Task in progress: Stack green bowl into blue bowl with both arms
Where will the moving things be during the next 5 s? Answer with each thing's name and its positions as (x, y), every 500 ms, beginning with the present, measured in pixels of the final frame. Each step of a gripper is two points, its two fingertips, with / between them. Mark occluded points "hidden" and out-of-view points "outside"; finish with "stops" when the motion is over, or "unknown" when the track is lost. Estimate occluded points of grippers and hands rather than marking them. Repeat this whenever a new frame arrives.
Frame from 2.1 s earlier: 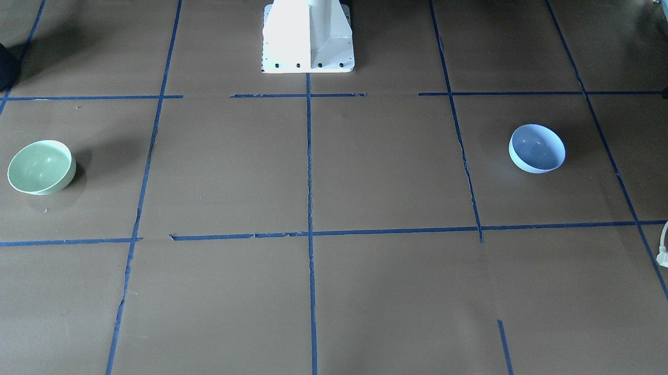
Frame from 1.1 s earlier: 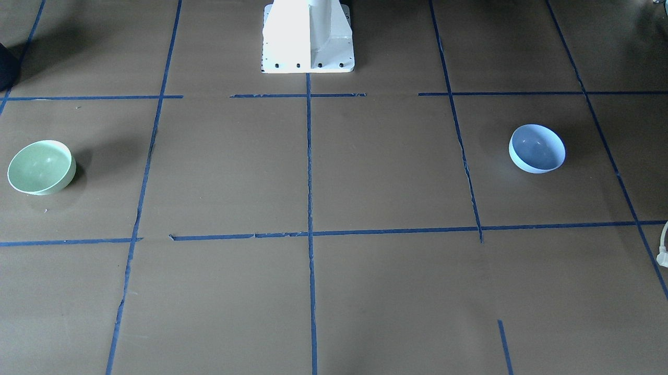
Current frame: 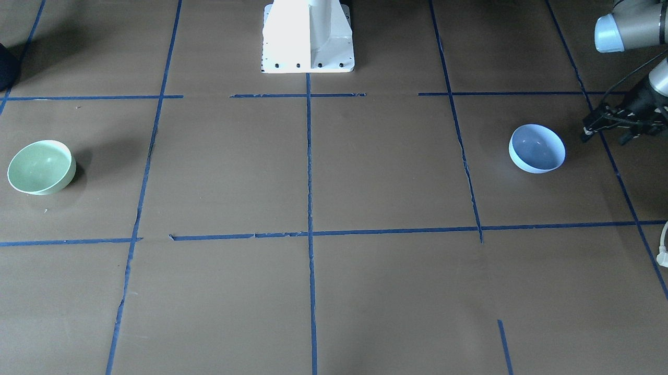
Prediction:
blue bowl: (536, 149) (536, 149) (534, 150) (478, 162) (422, 174) (336, 161) (308, 158) stops
robot's left gripper: (610, 145)/(577, 143) (576, 151)/(546, 150) (559, 155)/(547, 154) (538, 166)/(537, 166) (464, 179)/(462, 179) (347, 154)/(345, 155) (330, 157)/(328, 157) (334, 159)/(332, 159) (387, 143)/(356, 146) (535, 122)/(492, 118) outside/(652, 104)

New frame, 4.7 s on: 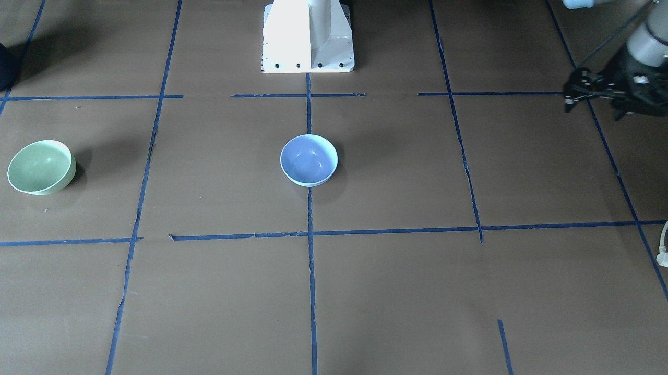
green bowl: (42, 168) (42, 168) (42, 168) (42, 168) (43, 167) (53, 164) (126, 159) (223, 154) (302, 151) (308, 153) (308, 155)
robot's left gripper: (615, 118)/(571, 111) outside outside stops
robot's right gripper: outside outside outside (10, 169)/outside (16, 171)/outside (14, 173)/(11, 174) (74, 173)/(72, 173) (223, 160)/(220, 159) (282, 150)/(280, 150) (283, 153)/(281, 153) (288, 158)/(275, 155)

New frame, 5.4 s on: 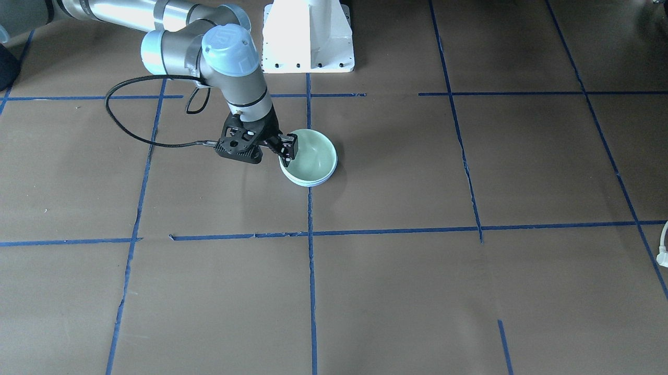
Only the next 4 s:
robot's right gripper: (268, 177)/(235, 171) (140, 208)/(93, 211) (6, 185)/outside outside outside stops

